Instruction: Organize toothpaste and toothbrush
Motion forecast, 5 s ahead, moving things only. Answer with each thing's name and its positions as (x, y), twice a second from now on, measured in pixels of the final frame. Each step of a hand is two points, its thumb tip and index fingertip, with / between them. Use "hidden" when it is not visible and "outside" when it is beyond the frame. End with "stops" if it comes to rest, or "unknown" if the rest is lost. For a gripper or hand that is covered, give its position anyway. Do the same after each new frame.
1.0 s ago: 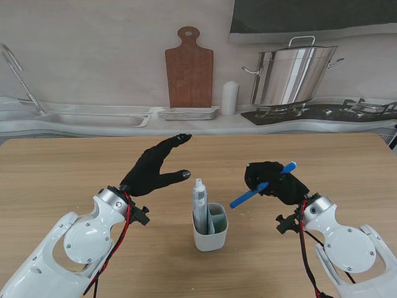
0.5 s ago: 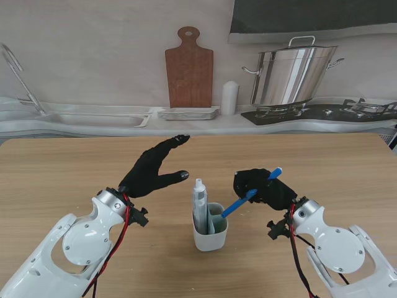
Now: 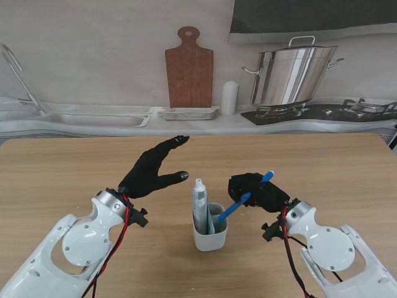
blue toothbrush: (246, 196) (241, 198) (239, 201) (237, 201) (236, 199) (241, 194) (241, 196) (238, 199) (236, 201) (234, 203) (233, 205)
left black-gloved robot hand: (187, 175)/(188, 137) (185, 176)/(187, 139) (184, 177)/(185, 140) (184, 178)/(185, 142) (184, 179)/(184, 143) (183, 179)/(184, 143) (183, 179)/(184, 143) (182, 180)/(183, 144) stops
right black-gloved robot hand: (242, 189)/(235, 199) (238, 191)/(230, 202) (236, 192)/(225, 203) (232, 192)/(218, 200) (231, 190)/(218, 197) (234, 186)/(224, 194) (232, 189)/(225, 197) (231, 193)/(223, 201) (228, 195)/(220, 204) (226, 198)/(216, 205) (225, 199)/(211, 204)

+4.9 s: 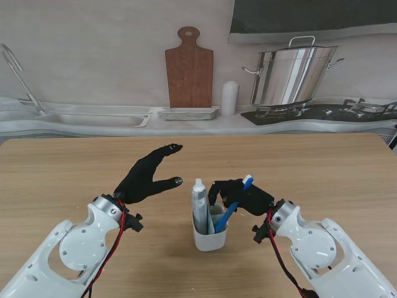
blue toothbrush: (233, 205) (232, 205) (231, 205) (227, 218) (226, 227) stops
left black-gloved robot hand: (181, 181)/(182, 146) (179, 181)/(180, 147) (178, 181)/(178, 147) (177, 181)/(178, 147) (177, 181)/(177, 147) (176, 181)/(176, 147) (175, 179)/(173, 148) (173, 181)/(168, 154) (172, 182)/(165, 160) (168, 182)/(162, 161) (162, 181)/(156, 161)
right black-gloved robot hand: (225, 199)/(212, 204) (224, 200)/(207, 201) (223, 201)/(204, 197) (225, 216)/(202, 194) (226, 224)/(200, 191) (233, 211)/(210, 175) (244, 186)/(230, 155) (252, 179)/(249, 154) (251, 178)/(250, 160) (247, 178)/(247, 161) (247, 179)/(247, 163)

